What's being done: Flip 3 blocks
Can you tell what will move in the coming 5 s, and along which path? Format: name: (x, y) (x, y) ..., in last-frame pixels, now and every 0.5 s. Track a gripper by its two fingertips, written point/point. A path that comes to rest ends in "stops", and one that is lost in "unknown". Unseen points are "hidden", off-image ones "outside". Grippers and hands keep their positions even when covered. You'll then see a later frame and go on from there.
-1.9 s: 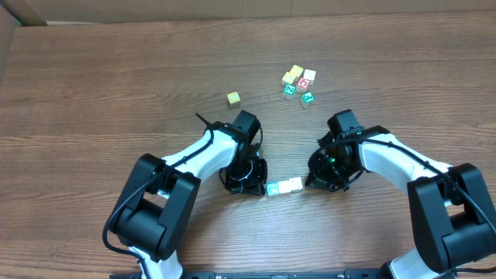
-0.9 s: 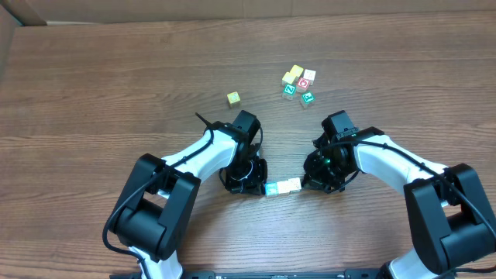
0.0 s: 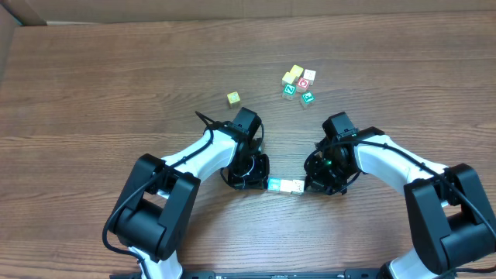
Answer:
blue letter block: (274, 184) (274, 183) (274, 181) (270, 179) (267, 177) stops
cream block with yellow side: (286, 186) (286, 186) (284, 187) (279, 186) (274, 186) (274, 185) (274, 184) (274, 184) hidden hidden hidden
white picture block: (298, 188) (298, 189) (295, 191) (288, 192) (282, 195) (282, 194) (281, 194) (281, 194) (281, 194) hidden hidden
robot's left gripper: (265, 188)/(265, 187) (265, 185)/(265, 185) (265, 180)/(265, 180) (263, 174)/(263, 174) (261, 171)/(261, 171) (254, 166)/(254, 166) (250, 173)/(250, 173) (232, 157)/(232, 157) (246, 162)/(246, 162) (253, 165)/(253, 165) (254, 169)/(254, 169)
robot's right gripper: (308, 192)/(308, 192) (308, 195)/(308, 195) (304, 200)/(304, 200) (296, 204)/(296, 204) (291, 209)/(291, 209) (291, 209)/(291, 209) (305, 212)/(305, 212) (299, 200)/(299, 200) (300, 206)/(300, 206) (295, 204)/(295, 204) (293, 204)/(293, 204)

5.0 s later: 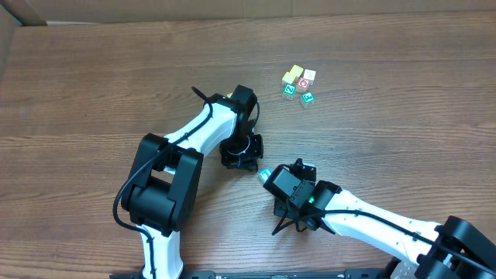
robot's left gripper: (254, 169)/(254, 169) (255, 170)/(255, 170) (256, 169)/(257, 169) (258, 166)/(258, 166) (259, 163)/(259, 163) (263, 162)/(263, 162) (264, 160)/(264, 160) (257, 161)/(257, 161) stops
robot's right gripper: (293, 204)/(293, 204) (286, 205)/(286, 205) (289, 208)/(289, 208) (287, 206)/(287, 206) (285, 204)/(285, 204) (284, 204)/(284, 204) (283, 204)/(283, 204) (282, 205)/(282, 205) (282, 205)/(282, 205) (286, 206)/(286, 206) (287, 202)/(287, 202)

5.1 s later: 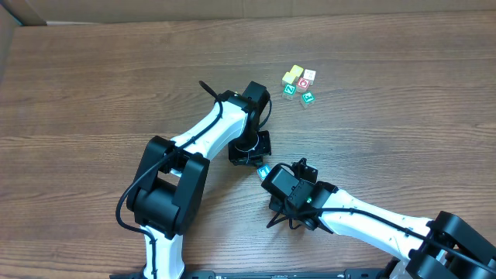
robot's left gripper: (259, 165)/(259, 165) (259, 164)/(259, 164) (259, 165)/(259, 165) (261, 163)/(261, 163) (264, 158)/(264, 158) (248, 134)/(248, 134) (232, 144)/(232, 144) (238, 164)/(238, 164) (245, 164)/(245, 164) (251, 168)/(251, 168) (252, 168)/(252, 168)
robot's right gripper: (287, 201)/(287, 201) (287, 201)/(287, 201) (285, 201)/(285, 201) (282, 201)/(282, 201) (279, 201)/(279, 201) (279, 203)/(279, 203) (299, 182)/(299, 182) (296, 183)/(296, 183) (291, 186)/(291, 186) (288, 189)/(288, 189) (287, 190)/(287, 190)

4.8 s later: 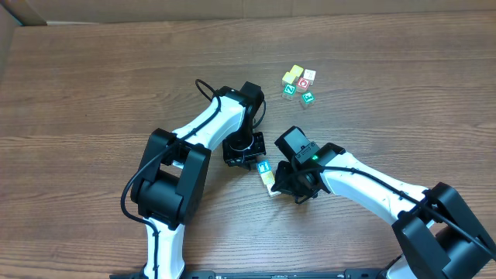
robot's left gripper: (252, 168)/(252, 168) (252, 168)/(252, 168) (252, 168)/(252, 168) (252, 168)/(252, 168) (252, 174)/(253, 173) (253, 172)/(254, 172) (254, 170)/(254, 170) (254, 172)/(254, 172) (257, 178)/(257, 178) (260, 176)/(261, 176) (261, 176)/(261, 176)
robot's right gripper: (287, 189)/(287, 189) (286, 190)/(286, 190) (284, 185)/(284, 185) (283, 178)/(283, 178) (281, 176)/(281, 176) (287, 181)/(287, 181) (287, 186)/(287, 186) stops

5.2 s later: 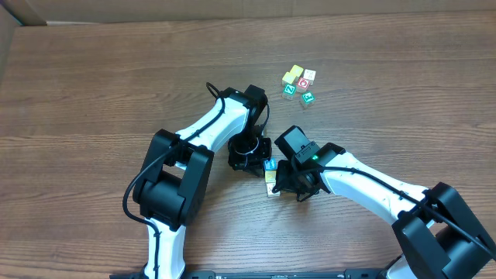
robot's left gripper: (262, 175)/(262, 175) (261, 176)/(261, 176) (258, 184)/(258, 184) (261, 185)/(261, 185) (264, 184)/(264, 184) (261, 184)/(261, 184) (263, 189)/(263, 189) (265, 189)/(265, 189) (254, 173)/(254, 173) (259, 166)/(259, 166) (261, 165)/(261, 165)
robot's right gripper: (289, 186)/(289, 186) (296, 184)/(297, 184) (306, 179)/(308, 180) (315, 178)/(316, 179) (315, 178)/(316, 179) (315, 178)/(317, 179) (315, 179)/(317, 179) (315, 179)/(317, 179) (306, 176)/(307, 176) (295, 172)/(295, 172) (292, 173)/(292, 173)

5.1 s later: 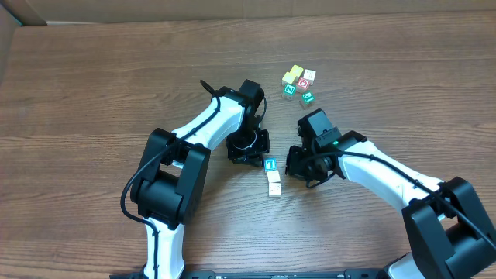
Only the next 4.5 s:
robot's left gripper: (261, 166)/(261, 166) (261, 169)/(261, 169) (264, 170)/(264, 170) (260, 175)/(260, 175) (264, 172)/(264, 172) (264, 173)/(264, 173) (266, 173)/(266, 173) (261, 177)/(261, 177) (259, 171)/(259, 171) (260, 169)/(260, 169)

